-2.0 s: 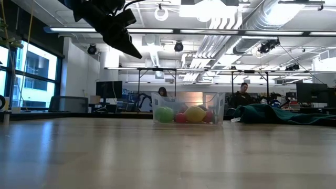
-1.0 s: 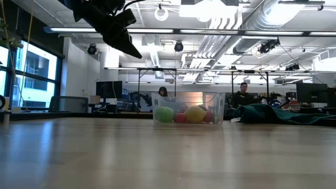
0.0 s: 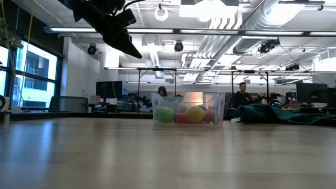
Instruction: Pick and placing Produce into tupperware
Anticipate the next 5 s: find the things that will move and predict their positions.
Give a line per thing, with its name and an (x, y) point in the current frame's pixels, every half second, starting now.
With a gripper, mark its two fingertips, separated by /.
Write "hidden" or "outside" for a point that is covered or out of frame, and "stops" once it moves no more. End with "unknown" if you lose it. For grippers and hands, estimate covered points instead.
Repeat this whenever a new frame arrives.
yellow lemon: hidden hidden hidden hidden hidden (330, 89) (285, 48) (226, 17) (207, 50) (206, 85) (208, 105)
robot's right gripper: outside outside outside outside outside outside (270, 44)/(282, 58) (214, 8)/(220, 21) (197, 48)/(205, 57) (197, 89)/(204, 94) (203, 107)/(207, 109)

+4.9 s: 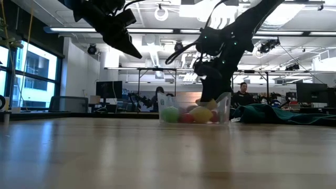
yellow lemon: (207, 104) (209, 109) (210, 112) stops
robot's right gripper: (203, 107)/(207, 109) (203, 107)/(207, 109) (204, 108)/(208, 108) (190, 56)/(193, 60) outside outside outside outside (270, 6)/(270, 6) (257, 41)/(257, 41) (256, 55)/(256, 55)

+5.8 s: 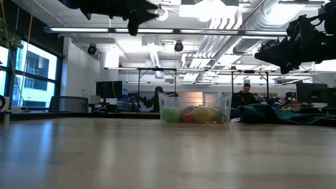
robot's left gripper: (159, 19)/(159, 13) outside outside outside outside outside outside (93, 34)/(93, 34) (92, 59)/(92, 59) stops

